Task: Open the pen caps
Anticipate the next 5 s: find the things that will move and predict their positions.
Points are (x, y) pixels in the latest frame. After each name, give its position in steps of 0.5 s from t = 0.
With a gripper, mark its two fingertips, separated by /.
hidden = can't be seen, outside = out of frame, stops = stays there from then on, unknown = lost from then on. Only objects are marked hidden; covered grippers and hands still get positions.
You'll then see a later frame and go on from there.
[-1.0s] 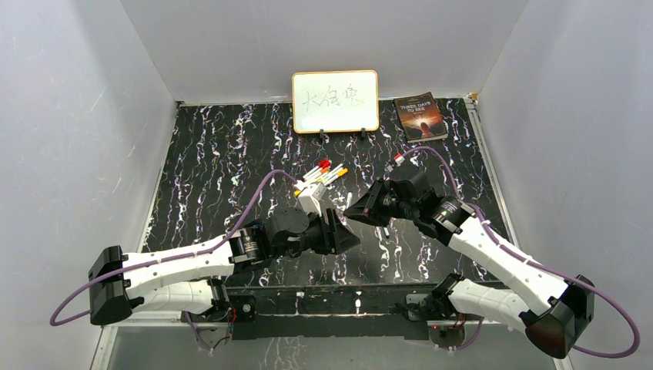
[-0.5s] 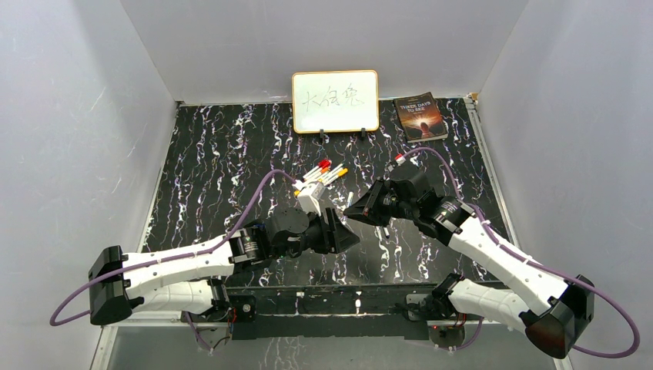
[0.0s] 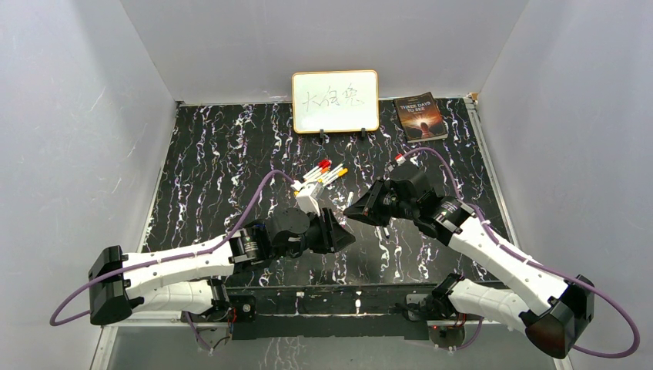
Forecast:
white marker pen: (346, 213) (346, 213) (347, 214) (348, 214) (348, 215) (347, 215) (347, 215) (346, 216) (344, 214) (351, 188) (372, 157)
robot's left gripper: (347, 236)/(354, 237) (347, 237)/(350, 237) (346, 239)/(349, 239) (347, 240)/(350, 240) (345, 240)/(353, 240) (345, 240)/(353, 241) (346, 240)/(352, 240) (350, 239)/(352, 239) (344, 240)/(347, 240) (341, 260)/(344, 260) (332, 269)/(334, 269)
robot's right gripper: (345, 212)/(347, 213) (345, 213)/(347, 214) (343, 212)/(350, 218) (342, 214)/(348, 219) (343, 215)/(345, 217) (342, 215)/(345, 217) (342, 217)/(344, 218) (342, 217)/(344, 218) (336, 215)/(339, 216) (361, 168)/(363, 170) (376, 164)/(379, 165)

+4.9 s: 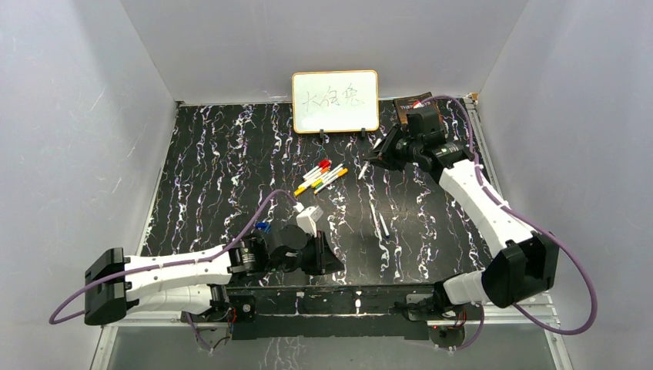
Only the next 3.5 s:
white marker pen: (369, 159) (379, 181) (387, 215) (390, 222) stops
robot's left gripper: (341, 265)/(343, 265) (328, 268)/(330, 268) (325, 270)/(328, 270) (325, 271)/(327, 271) (324, 271)/(326, 271) (324, 272)/(326, 272) (317, 269)/(319, 269) (299, 248)/(302, 247)
robot's right gripper: (366, 158)/(369, 160) (387, 181)/(390, 182) (386, 214)/(389, 213) (390, 222)/(393, 221) (389, 220)/(392, 219) (389, 222)/(394, 221) (387, 222)/(392, 221) (383, 222)/(394, 220)

